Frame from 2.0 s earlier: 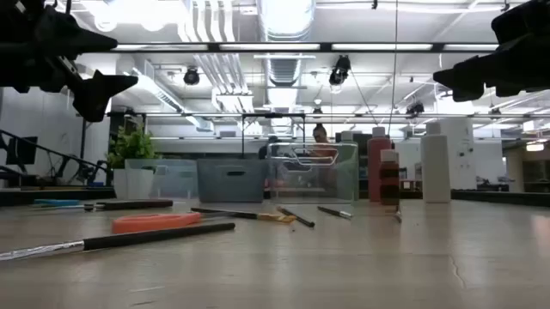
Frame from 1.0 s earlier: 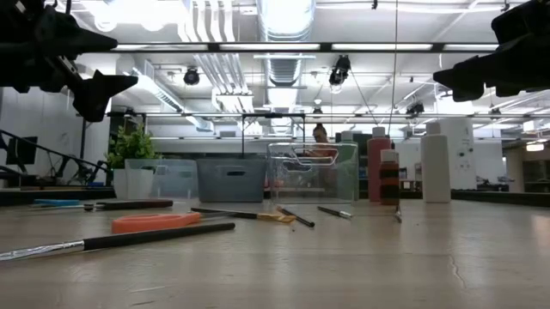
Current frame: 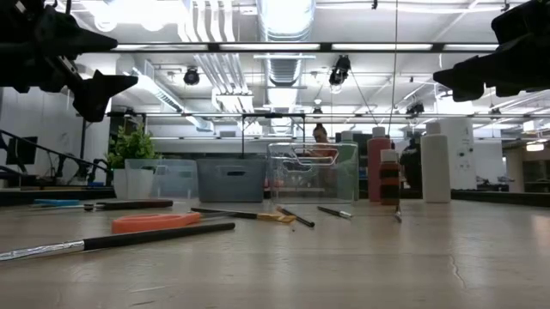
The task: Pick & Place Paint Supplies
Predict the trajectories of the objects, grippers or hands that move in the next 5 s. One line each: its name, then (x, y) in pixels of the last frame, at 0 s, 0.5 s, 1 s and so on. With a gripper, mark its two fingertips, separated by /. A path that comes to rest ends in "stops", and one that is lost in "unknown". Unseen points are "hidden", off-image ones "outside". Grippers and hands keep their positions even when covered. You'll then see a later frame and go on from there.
robot's right gripper: (453, 72)/(435, 79) (453, 72)/(435, 79) (454, 72)/(435, 79) (453, 63)/(435, 76) (428, 70)/(424, 92) (411, 88)/(417, 100) (393, 118)/(401, 121) (385, 135)/(396, 137) (384, 153)/(396, 154) (381, 162)/(393, 162) (384, 160)/(392, 161)

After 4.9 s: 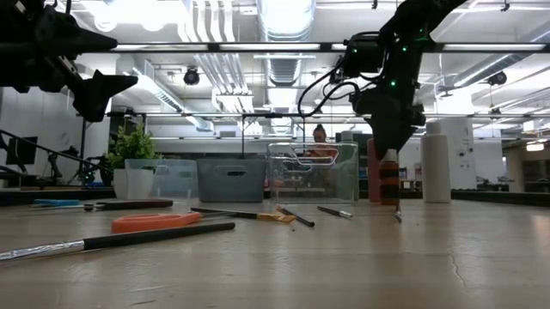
small orange paint bottle with black label: (389, 178) (389, 178) (377, 146) (356, 117) (310, 128) (290, 142) (289, 158) (287, 173) (288, 175) stops
robot's right gripper: (380, 160)/(390, 160) (385, 161)/(390, 161) (386, 147)/(391, 148) (356, 89)/(359, 93) (302, 101)/(307, 104) (287, 133)/(292, 135) (284, 154)/(288, 155) (284, 157)/(290, 158) (285, 162)/(293, 163) (283, 158)/(293, 159) (303, 117)/(312, 119)

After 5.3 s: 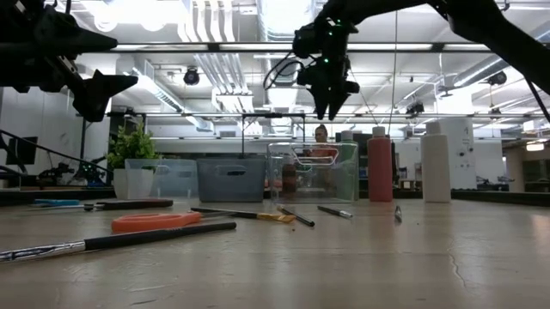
green paint bottle: (347, 167) (347, 167) (347, 167) (347, 167) (348, 167) (351, 164) (347, 145) (332, 125) (324, 143) (318, 161) (318, 166)
robot's right gripper: (322, 120)/(332, 120) (341, 120)/(352, 120) (341, 126)/(352, 128) (340, 139)/(351, 140) (342, 141)/(351, 142) (345, 141)/(351, 142) (343, 118)/(348, 119) (329, 86)/(333, 88) (318, 115)/(322, 116) (311, 134)/(316, 134) (308, 138)/(315, 139)

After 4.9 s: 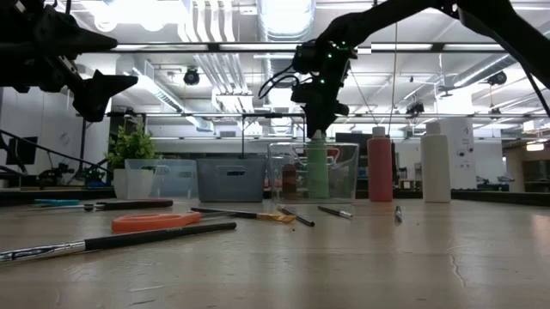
red paint bottle: (380, 166) (380, 166) (380, 166) (380, 166) (380, 166) (380, 166) (381, 165) (383, 165) (364, 119) (334, 101) (312, 125)
robot's right gripper: (309, 138)/(315, 139) (307, 129)/(317, 132) (336, 97)/(347, 99) (368, 107)/(381, 109) (372, 123)/(387, 125) (370, 136)/(384, 137) (373, 138)/(381, 139) (375, 137)/(381, 137) (362, 84)/(367, 86) (334, 62)/(338, 65) (307, 91)/(310, 93)

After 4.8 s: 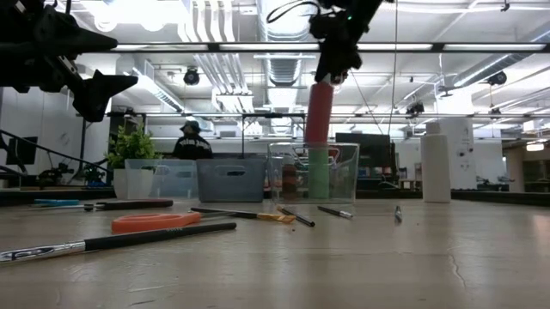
red paint bottle: (319, 114) (302, 142) (298, 155) (297, 162) stops
white paint bottle: (436, 164) (436, 164) (436, 164) (436, 164) (436, 164) (436, 164) (436, 164) (436, 164) (435, 164) (435, 164) (425, 150)
robot's right gripper: (317, 81)/(320, 84) (297, 108)/(300, 111) (289, 125)/(292, 127) (285, 124)/(292, 127) (312, 83)/(320, 86) (375, 80)/(387, 81) (423, 97)/(440, 98) (426, 121)/(444, 121) (424, 129)/(441, 129) (428, 132)/(439, 132) (431, 133)/(438, 132)

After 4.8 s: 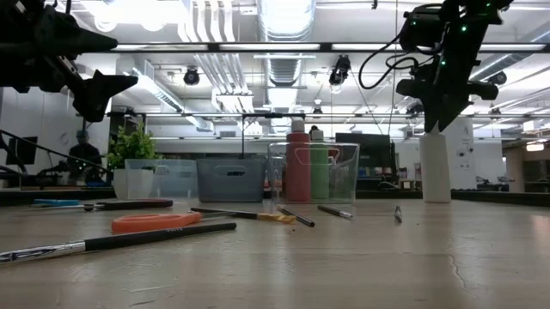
white paint bottle: (435, 164) (415, 133) (388, 110) (347, 104) (327, 117) (323, 140) (324, 159) stops
robot's right gripper: (431, 132)/(438, 132) (427, 125)/(434, 124) (385, 69)/(391, 70) (343, 74)/(347, 75) (325, 82)/(328, 84) (322, 109)/(326, 110) (323, 125)/(327, 126) (322, 113)/(329, 117) (333, 72)/(340, 79) (347, 43)/(343, 56) (343, 52)/(344, 64)

